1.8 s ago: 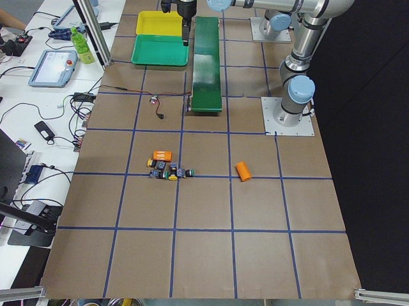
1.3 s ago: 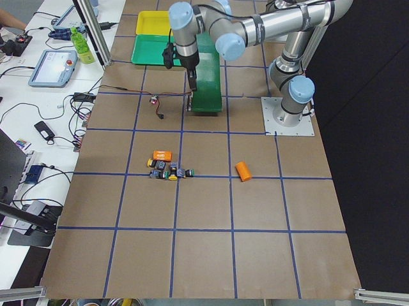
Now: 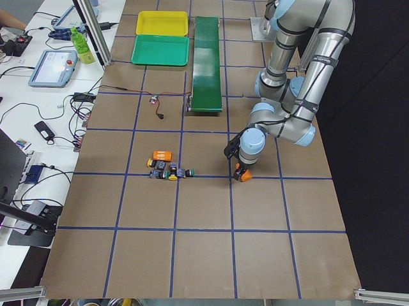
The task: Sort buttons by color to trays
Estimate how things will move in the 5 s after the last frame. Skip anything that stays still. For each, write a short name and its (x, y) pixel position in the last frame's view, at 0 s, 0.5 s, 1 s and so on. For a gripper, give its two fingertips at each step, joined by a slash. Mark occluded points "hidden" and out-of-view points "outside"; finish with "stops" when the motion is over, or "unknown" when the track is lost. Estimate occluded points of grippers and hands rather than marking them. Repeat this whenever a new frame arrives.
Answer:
plain orange cylinder: (243, 172) (242, 173) (236, 170) (222, 161) (217, 137) (212, 111) (208, 89) (208, 86) (208, 83) (208, 80) (207, 78)
robot's left gripper: (239, 176)/(250, 162) (238, 179)/(249, 166) (234, 176)/(243, 168) (218, 164)/(226, 159) (193, 117)/(202, 115) (200, 92)/(209, 91) (203, 89)/(213, 86) (194, 94)/(208, 87) (184, 128)/(194, 114) (161, 153)/(168, 138) (164, 160)/(168, 145)

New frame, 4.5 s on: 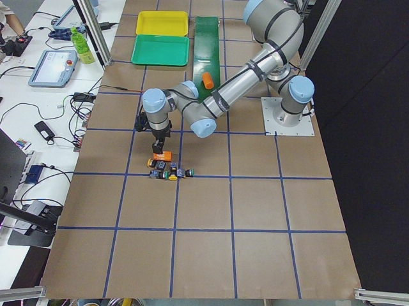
orange cylinder with white print: (162, 156) (162, 154) (162, 152) (170, 139) (186, 115) (203, 90) (208, 85) (208, 89) hidden hidden hidden
robot's left gripper: (162, 152)/(169, 137) (164, 160)/(168, 145) (166, 159)/(168, 149) (165, 146)/(168, 138) (178, 113)/(182, 105) (201, 88)/(207, 83) (208, 88)/(216, 85) (201, 90)/(216, 86) (196, 94)/(210, 88) (179, 121)/(191, 108) (158, 153)/(167, 138)

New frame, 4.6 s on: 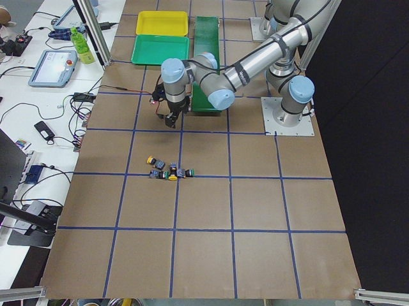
plain orange cylinder: hidden hidden (207, 55) (207, 54) (207, 52) (207, 50) (207, 49) (207, 47) (207, 45) (207, 43) (207, 41)
orange cylinder with white print: hidden hidden (207, 77) (207, 75) (207, 73) (207, 71) (207, 70) (207, 68) hidden hidden hidden
yellow push button: (156, 163) (156, 163) (156, 163) (157, 160) (158, 157) (168, 142) (185, 117) (202, 92) hidden hidden hidden
robot's left gripper: (173, 128)/(184, 114) (155, 158)/(164, 143) (154, 166)/(162, 151) (154, 167)/(162, 152) (157, 164)/(162, 155) (164, 142)/(168, 136) (188, 108)/(190, 102) (206, 90)/(206, 85) (203, 92)/(202, 82) (180, 122)/(181, 107) (156, 162)/(158, 145)

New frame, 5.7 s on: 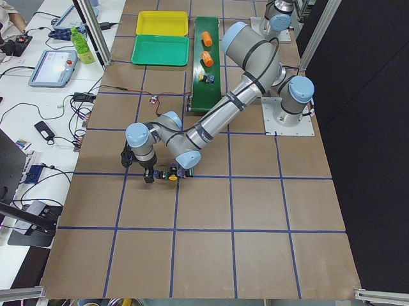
plain orange cylinder: (207, 39) (207, 37) (207, 35) (207, 33) (206, 31) (206, 30) (206, 28) (206, 27) (206, 25) (206, 23) (206, 21)
orange cylinder with white print: (207, 59) (207, 57) (207, 55) hidden hidden hidden (207, 48) (207, 46) (207, 44) (207, 42) (207, 40)
yellow push button: (206, 78) (207, 76) (207, 75) hidden hidden hidden (206, 66) (206, 64) (206, 61) (206, 59) (206, 57)
green push button: (159, 174) (158, 170) (162, 153) (179, 110) (190, 92) (198, 88) (206, 84) (207, 82) (207, 79) (207, 77) (207, 75)
robot's left gripper: (153, 180)/(155, 164) (158, 177)/(158, 168) (155, 159)/(156, 153) (174, 114)/(174, 108) (197, 91)/(197, 86) (204, 92)/(204, 87) (199, 91)/(198, 78) (181, 108)/(181, 93) (171, 152)/(179, 136) (167, 168)/(181, 156) (167, 174)/(183, 164)

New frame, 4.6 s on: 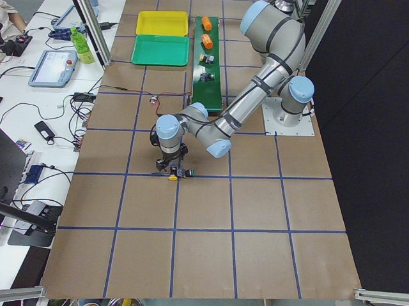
plain orange cylinder: (206, 23) (206, 21) (206, 19) (206, 18) (206, 16) (206, 15) (206, 13) (205, 12) (201, 12) (197, 11) hidden
orange cylinder with white print: (207, 41) (207, 40) (207, 38) (207, 36) (207, 34) (207, 32) (207, 31) (207, 29) (207, 27) stops
yellow push button: (206, 59) (206, 57) (206, 55) (206, 52) hidden hidden hidden hidden hidden (206, 41) (206, 40)
green push button: (207, 76) (207, 74) (207, 72) (207, 70) hidden hidden hidden (207, 61) (207, 60) (207, 58) (207, 56)
yellow push button: (173, 172) (174, 174) (175, 164) (178, 132) (189, 114) (200, 97) (206, 86) (206, 83) (206, 81) (206, 79) hidden
green push button: (185, 173) (185, 171) (186, 170) (188, 170) (188, 170) (188, 170) (188, 170) (188, 170) (188, 170) (188, 169) (187, 150)
robot's left gripper: (166, 169)/(181, 159) (167, 174)/(183, 166) (171, 170)/(177, 167) (175, 135)/(179, 130) (192, 100)/(192, 95) (204, 91)/(202, 86) (204, 90)/(202, 82) (184, 115)/(183, 100) (183, 164)/(179, 148) (187, 177)/(182, 161) (189, 176)/(186, 167)
robot's right gripper: outside outside outside outside outside (210, 6)/outside (206, 11)/(208, 4) (205, 19)/(207, 12) (206, 30)/(208, 22) (206, 37)/(208, 29) (205, 41)/(208, 33)

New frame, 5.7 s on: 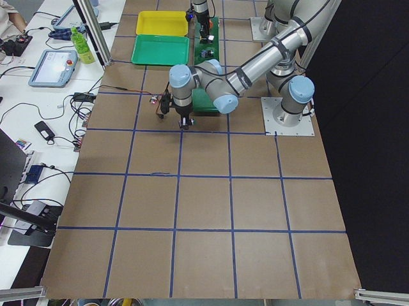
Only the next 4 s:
orange cylinder with white print: (207, 22) (207, 21) (207, 19) (207, 17) (207, 16) (207, 14) (206, 12) hidden hidden
yellow push button: (206, 38) (194, 27) (183, 16) (179, 20) (175, 24) stops
green push button: (207, 54) hidden hidden hidden (207, 46) (207, 45) (207, 43) stops
green push button: (187, 122) (197, 106) (208, 90) (208, 88) (208, 86) (208, 85) (208, 83) (208, 81) (208, 79)
robot's left gripper: (187, 127)/(188, 121) (202, 97)/(203, 92) (208, 95)/(208, 90) (200, 89)/(201, 77) (193, 65)/(195, 52) (192, 53)/(193, 40) (191, 51)/(193, 38) stops
robot's right gripper: (207, 43)/(209, 38) (202, 37)/(204, 33) (183, 20)/(185, 16) (176, 16)/(178, 13) (175, 19)/(176, 16) (177, 13)/(178, 5) (191, 8)/outside (201, 27)/(201, 19) (208, 38)/(208, 30)

